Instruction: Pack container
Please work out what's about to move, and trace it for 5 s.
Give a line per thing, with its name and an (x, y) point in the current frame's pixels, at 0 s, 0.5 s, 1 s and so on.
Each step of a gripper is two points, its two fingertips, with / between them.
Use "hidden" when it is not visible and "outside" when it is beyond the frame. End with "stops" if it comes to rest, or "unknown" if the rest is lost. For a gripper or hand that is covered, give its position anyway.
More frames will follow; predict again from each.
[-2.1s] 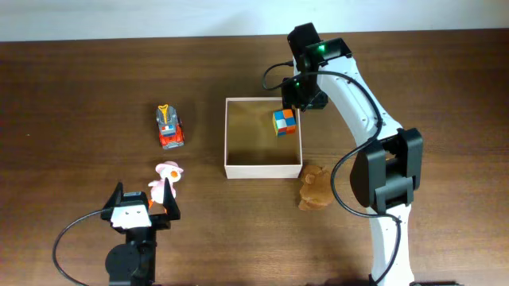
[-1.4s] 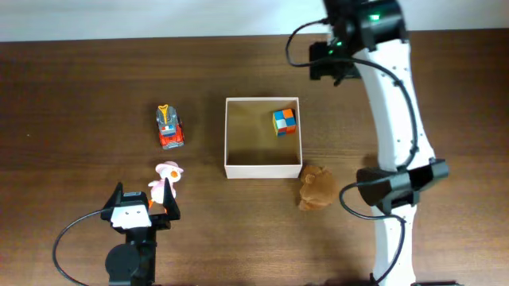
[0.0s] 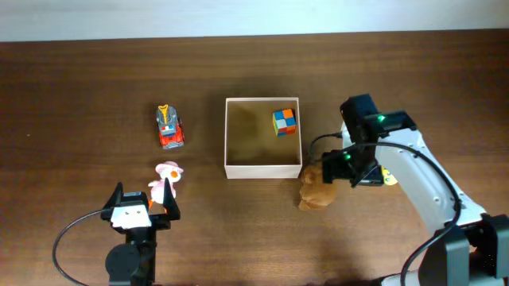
brown plush animal: (317, 188) (317, 188) (321, 192) (331, 161) (311, 131) (275, 133) (279, 133) (282, 135) (280, 139) (278, 142) (276, 145)
robot's right gripper: (324, 181)/(357, 183) (314, 180)/(345, 183) (323, 187)/(328, 187) (342, 157)/(342, 157) (299, 110)/(299, 110) (280, 128)/(280, 128) (284, 128)/(284, 128) (281, 133)/(291, 129) (280, 136)/(293, 131) (280, 144)/(294, 139) (276, 148)/(298, 140)

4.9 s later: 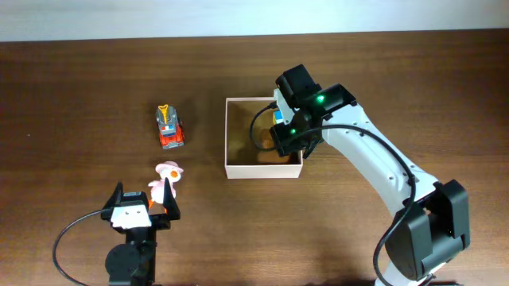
robot's right gripper: (277, 148)/(297, 140) (272, 142)/(296, 133) (266, 123)/(266, 123) (255, 140)/(255, 140) (259, 146)/(259, 146) (270, 149)/(270, 149) (261, 140)/(273, 135) (276, 114)/(301, 105) (363, 78)/(406, 77) (370, 78)/(413, 78) (370, 78)/(413, 78)

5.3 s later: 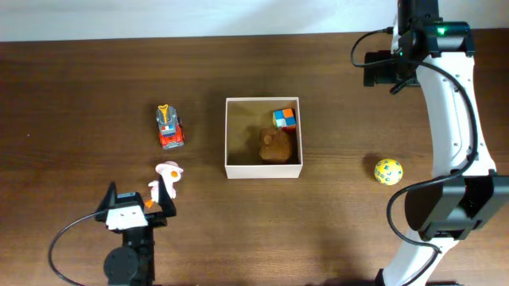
robot's left gripper: (109, 185)/(154, 176) (63, 147)/(119, 133) (91, 52)/(139, 53) (129, 65)/(170, 70) (140, 97)/(179, 96) (130, 76)/(168, 70) (131, 78)/(169, 72) (145, 107)/(179, 101) (148, 116)/(182, 111) (152, 118)/(186, 113) (157, 119)/(190, 115)

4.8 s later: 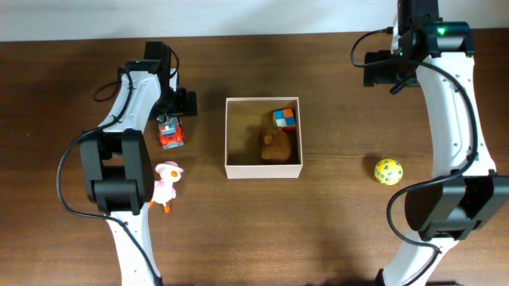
red and grey toy truck: (169, 127) (169, 127) (169, 128) (170, 130) (169, 127) (173, 108) (202, 96) (236, 109) (241, 121) (241, 124) (242, 127)
robot's left gripper: (158, 117)/(191, 113) (156, 121)/(190, 116) (158, 128)/(190, 120) (163, 129)/(182, 125) (161, 129)/(182, 124) (160, 103)/(183, 97) (200, 87)/(224, 83) (232, 102)/(257, 101) (235, 115)/(259, 115) (233, 116)/(257, 115) (230, 115)/(260, 114)

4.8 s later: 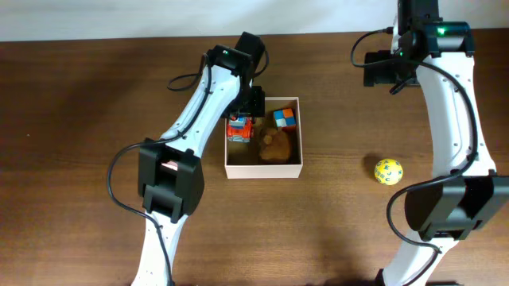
red and grey toy truck: (240, 123) (244, 133) (245, 144) (245, 146) (245, 146) (245, 146) (245, 144) (243, 137) (243, 131) stops
robot's left gripper: (232, 116)/(257, 115) (229, 114)/(258, 112) (238, 107)/(260, 107) (249, 136)/(255, 136) (254, 137)/(254, 137) (247, 147)/(247, 147) (245, 142)/(245, 142) (241, 132)/(241, 132) (238, 119)/(238, 119) (256, 98)/(256, 98) (268, 116)/(268, 116)

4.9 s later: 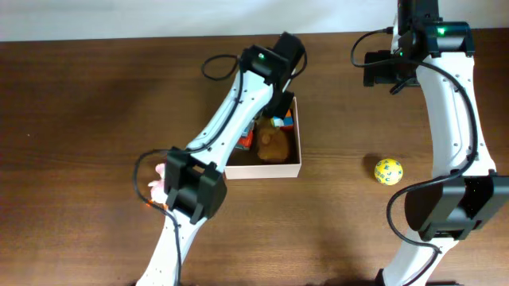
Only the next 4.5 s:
robot's left gripper: (269, 112)/(269, 112) (267, 112)/(267, 112) (264, 120)/(264, 120) (254, 115)/(254, 115) (249, 116)/(249, 116) (253, 116)/(253, 116) (255, 125)/(255, 125) (252, 133)/(252, 133) (254, 125)/(254, 125) (216, 78)/(222, 79)

